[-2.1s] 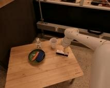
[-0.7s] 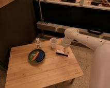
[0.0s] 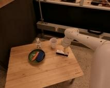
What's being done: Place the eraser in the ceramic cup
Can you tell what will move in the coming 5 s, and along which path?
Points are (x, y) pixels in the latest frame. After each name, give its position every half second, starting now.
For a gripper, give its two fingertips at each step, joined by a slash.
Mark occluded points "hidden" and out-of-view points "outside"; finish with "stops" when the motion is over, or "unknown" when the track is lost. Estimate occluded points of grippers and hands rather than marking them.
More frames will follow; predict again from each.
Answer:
robot's right gripper: (64, 53)/(57, 45) (64, 54)/(57, 46) (64, 55)/(58, 47) (64, 56)/(59, 48) (64, 57)/(59, 49) (64, 57)/(59, 50) (65, 58)/(60, 50) (65, 57)/(61, 50) stops

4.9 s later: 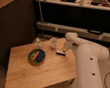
black and white eraser: (62, 53) (62, 53) (62, 53) (62, 53) (62, 53) (62, 53) (64, 51) (66, 46) (66, 45) (66, 45) (65, 44)
robot's right gripper: (65, 56)/(61, 49) (65, 57)/(61, 49) (65, 57)/(61, 50) (64, 56)/(61, 51) (63, 53)/(62, 53) (63, 53)/(62, 53) (64, 51)/(64, 51) (67, 46)/(66, 46) (67, 46)/(66, 45) (66, 45)/(66, 45) (66, 45)/(66, 44)

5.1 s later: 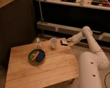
black and white eraser: (65, 43) (67, 43) (67, 42) (67, 41) (66, 42) (66, 42) (65, 41) (62, 40) (60, 39) (59, 39) (58, 39)
robot's right gripper: (66, 45)/(66, 44) (68, 44)/(67, 43) (69, 43)/(69, 42) (69, 42)/(69, 42) (67, 43)/(67, 43) (67, 44)/(67, 43) (65, 42)/(64, 41) (61, 41)/(61, 40) (60, 40)/(60, 40) (59, 40)/(59, 39) (58, 40)/(58, 39)

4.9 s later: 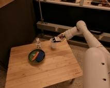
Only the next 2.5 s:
black and white eraser: (58, 39) (57, 41) (59, 41) (60, 40) (61, 38) (61, 38)
robot's right gripper: (58, 40)/(58, 39) (58, 40)/(58, 40) (59, 41)/(58, 40) (61, 40)/(61, 39) (62, 38)/(61, 38) (62, 37)/(62, 37)

